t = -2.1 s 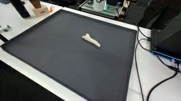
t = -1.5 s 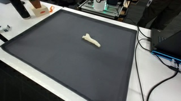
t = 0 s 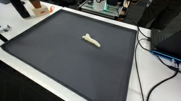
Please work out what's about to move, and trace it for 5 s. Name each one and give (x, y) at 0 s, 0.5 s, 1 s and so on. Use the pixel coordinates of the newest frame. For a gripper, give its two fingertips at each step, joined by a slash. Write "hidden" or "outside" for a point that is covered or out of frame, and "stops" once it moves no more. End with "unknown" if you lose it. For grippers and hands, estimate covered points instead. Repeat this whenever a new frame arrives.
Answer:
gripper: (68, 1)/outside (73, 13)/(82, 13) (78, 21)/(86, 22) (81, 24)/(89, 25) (84, 25)/(92, 27) (85, 23)/(95, 25) (88, 20)/(102, 23) (94, 25)/(109, 28) (97, 33)/(111, 35) (97, 37)/(109, 38) (97, 40)/(108, 42)

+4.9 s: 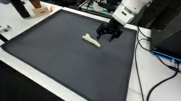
gripper: (98, 39)/(109, 41) (96, 41)/(107, 43) (93, 40)/(104, 43) (90, 39)/(102, 43) (89, 38)/(102, 40) (89, 33)/(103, 30) (88, 27)/(101, 21) (88, 26)/(101, 19) (88, 30)/(100, 24) (89, 37)/(99, 30) (90, 40)/(98, 33)

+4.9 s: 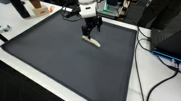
gripper: (90, 39)/(98, 32) (90, 42)/(98, 35) (90, 44)/(96, 38) (92, 43)/(94, 41) (92, 43)/(93, 42) (92, 43)/(93, 42) (92, 43)/(93, 42) (91, 44)/(94, 40) (90, 44)/(96, 38) (90, 43)/(97, 36) (93, 37)/(103, 31)

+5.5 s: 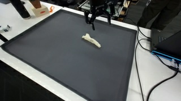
gripper: (94, 30)/(109, 25) (96, 26)/(112, 20) (93, 26)/(106, 19) (91, 26)/(101, 21) (90, 27)/(97, 23) (88, 28)/(94, 26) (87, 28)/(92, 28) (84, 29)/(90, 29) (79, 30)/(87, 30) (79, 32)/(90, 31) (82, 34)/(94, 32)

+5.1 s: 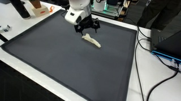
gripper: (83, 35)/(95, 32) (89, 38)/(100, 34) (94, 41)/(103, 36) (98, 43)/(105, 37) (101, 43)/(106, 35) (103, 44)/(107, 35) (102, 45)/(106, 36) (101, 46)/(106, 39) (100, 46)/(107, 40) (100, 45)/(109, 40) (95, 37)/(108, 36)

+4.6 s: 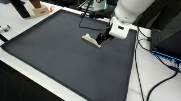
gripper: (99, 44)/(109, 40) (94, 35)/(108, 34) (88, 24)/(103, 26) (85, 20)/(101, 22) (85, 21)/(99, 26) (90, 29)/(100, 34) (90, 33)/(99, 39) (89, 36)/(98, 42) (90, 38)/(98, 43) (93, 41)/(96, 43) (94, 42)/(95, 42)

